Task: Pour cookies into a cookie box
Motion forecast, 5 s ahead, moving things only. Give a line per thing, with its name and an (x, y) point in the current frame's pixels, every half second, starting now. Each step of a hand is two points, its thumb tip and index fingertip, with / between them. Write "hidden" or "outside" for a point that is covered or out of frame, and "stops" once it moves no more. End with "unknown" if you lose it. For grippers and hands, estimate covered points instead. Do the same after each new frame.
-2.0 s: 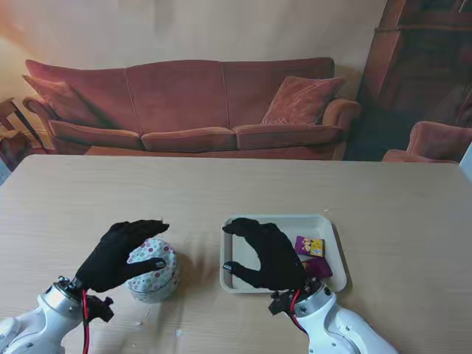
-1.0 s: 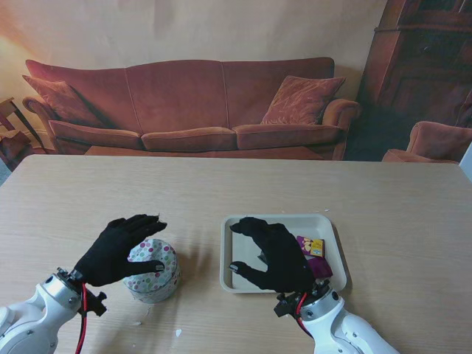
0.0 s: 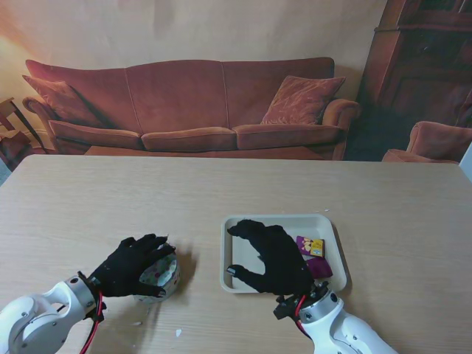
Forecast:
round polka-dot box lid: (150, 265) (150, 265) (150, 265) (150, 265) (150, 265) (151, 265) (151, 265) (151, 263) (147, 258) (126, 240) (92, 223)
left black-gloved robot hand: (164, 294)/(175, 249) (164, 295)/(175, 249) (161, 297)/(176, 250) (159, 298)/(176, 250) (158, 298)/(176, 249) (158, 297)/(175, 247) (158, 296)/(174, 246) (158, 292)/(172, 241) (155, 285)/(166, 234) (135, 265)/(141, 216) (106, 243)/(102, 200)

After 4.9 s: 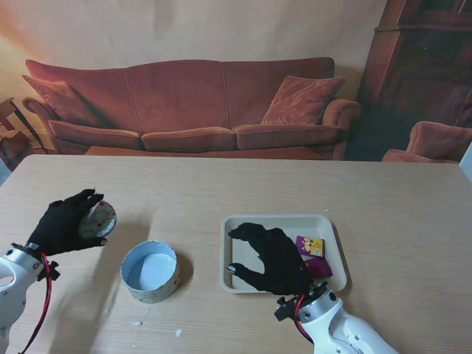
round polka-dot box lid: (93, 220) (88, 237) (91, 239) (92, 243) stops
left black-gloved robot hand: (106, 241)/(103, 196) (105, 252)/(99, 220) (111, 254)/(103, 226) (111, 246)/(104, 229) (104, 231)/(98, 210) (117, 243)/(116, 213) (156, 260)/(162, 224) (165, 268)/(171, 232) (170, 271)/(176, 234) (169, 267)/(173, 232) (165, 263)/(170, 232)
right black-gloved robot hand: (228, 267)/(229, 234) (227, 268)/(228, 235) (227, 268)/(228, 235) (227, 268)/(228, 235) (230, 266)/(230, 234) (274, 240)/(283, 213) (323, 246)/(334, 225) (324, 254)/(338, 236) (325, 258)/(338, 240) (325, 261)/(335, 237) (322, 257)/(330, 234)

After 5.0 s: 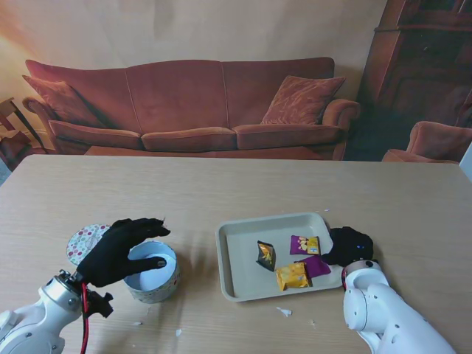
pale rectangular tray: (278, 257) (277, 242) (275, 240) (276, 238) (269, 229) (262, 223) (240, 211) (217, 196) (203, 196) (197, 194) (192, 190)
black and yellow cookie packet: (266, 256) (266, 240) (264, 238) (261, 238) (231, 242) (213, 244) (193, 235) (172, 223) (162, 230) (159, 229) (158, 228)
purple and yellow cookie packet: (305, 246) (306, 234) (304, 234) (301, 230) (268, 229) (244, 228) (221, 216) (198, 204) (184, 207) (179, 205) (175, 204)
yellow cookie packet: (292, 276) (287, 263) (283, 262) (280, 261) (254, 254) (238, 249) (217, 238) (195, 226) (184, 229) (181, 226) (179, 224)
purple cookie packet: (313, 267) (312, 256) (309, 256) (310, 253) (288, 251) (272, 250) (252, 237) (229, 223) (216, 222) (212, 219) (207, 215)
left black-gloved robot hand: (165, 263)/(170, 232) (163, 259)/(166, 230) (161, 257)/(164, 229) (157, 252)/(159, 226) (151, 250)/(153, 223) (146, 246)/(147, 220) (143, 246)/(143, 218) (140, 246)/(141, 218) stops
right black-gloved robot hand: (322, 257)/(330, 234) (323, 248)/(333, 230) (321, 248)/(332, 233) (322, 242)/(334, 228) (317, 232)/(331, 220) (309, 227)/(324, 215) (286, 214)/(301, 200) (261, 198)/(275, 183) (245, 193)/(256, 177) (238, 189)/(248, 171) (232, 184)/(240, 165)

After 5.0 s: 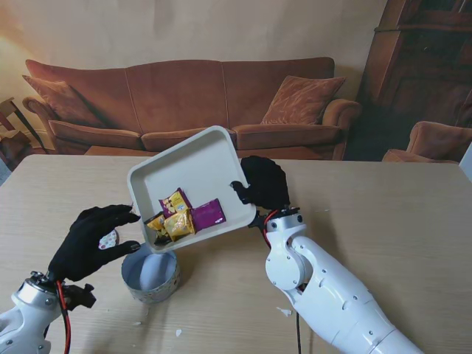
pale rectangular tray: (192, 190) (188, 189) (186, 188) (182, 189) (180, 186) (177, 188) (175, 188) (170, 192) (168, 194) (170, 184) (206, 197)
black and yellow cookie packet: (158, 228) (154, 232) (152, 234) (151, 235) (150, 232) (149, 235) (148, 235) (146, 243) (138, 269) (136, 273) (136, 273)
purple and yellow cookie packet: (175, 204) (166, 210) (161, 212) (158, 214) (155, 212) (154, 215) (152, 215) (151, 223) hidden hidden hidden
yellow cookie packet: (179, 224) (172, 229) (168, 231) (166, 233) (165, 230) (164, 232) (163, 231) (159, 242) (148, 276) (148, 283) (148, 283)
purple cookie packet: (207, 215) (197, 217) (192, 217) (189, 218) (188, 215) (186, 217) (183, 217) (175, 230) (158, 258) (158, 269) (159, 271)
right black-gloved robot hand: (232, 184)/(240, 165) (228, 182)/(235, 163) (225, 181)/(232, 162) (221, 182)/(228, 162) (219, 180)/(225, 161) (216, 182)/(222, 163) (214, 182)/(218, 162) (210, 184)/(213, 165) (209, 184)/(211, 165) (215, 174)/(219, 156) (251, 184)/(257, 162)

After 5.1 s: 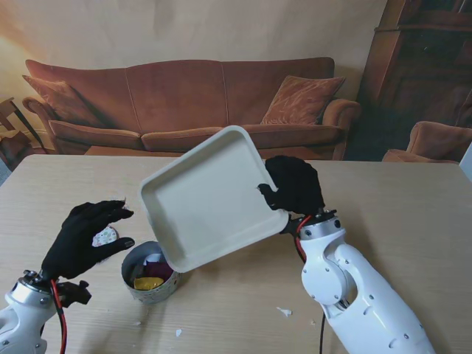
pale rectangular tray: (214, 200) (254, 222) (269, 241) (277, 251) (281, 257) stops
left black-gloved robot hand: (133, 242)/(133, 213) (135, 243)/(134, 215) (137, 246)/(136, 217) (138, 247)/(137, 218) (139, 248)/(139, 219) (128, 245)/(126, 216) (107, 253)/(111, 215) (109, 254)/(114, 218) (114, 257)/(113, 223) (116, 254)/(114, 222) (119, 254)/(111, 217)
right black-gloved robot hand: (259, 187)/(265, 164) (301, 217)/(308, 194) (315, 238)/(320, 215) (324, 253)/(330, 230) (324, 251)/(337, 234) (321, 227)/(332, 212) (269, 232)/(278, 210) (249, 239)/(256, 215) (244, 243)/(249, 220) stops

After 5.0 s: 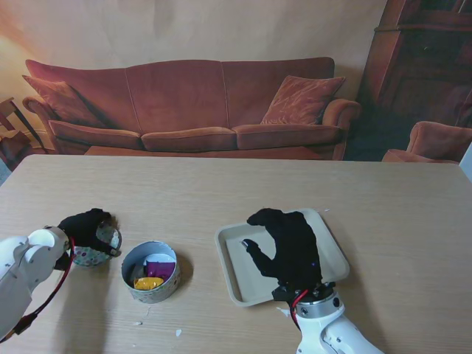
round polka-dot box lid: (95, 245) (90, 248) (77, 261) (82, 262) (106, 274) (128, 281) (149, 271) (149, 266) stops
left black-gloved robot hand: (119, 254)/(111, 217) (112, 253)/(103, 221) (96, 262)/(94, 233) (92, 263)/(94, 249) (100, 272)/(104, 260) (125, 277)/(128, 263) (152, 257)/(150, 240) (152, 250)/(147, 238) (152, 247)/(148, 237) (151, 245)/(150, 234) (146, 245)/(148, 231)
right black-gloved robot hand: (243, 242)/(247, 221) (243, 242)/(247, 222) (245, 241)/(249, 221) (246, 241)/(249, 222) (244, 242)/(247, 223) (243, 244)/(246, 224) (242, 244)/(245, 226) (239, 246)/(242, 228) (237, 248)/(239, 230) stops

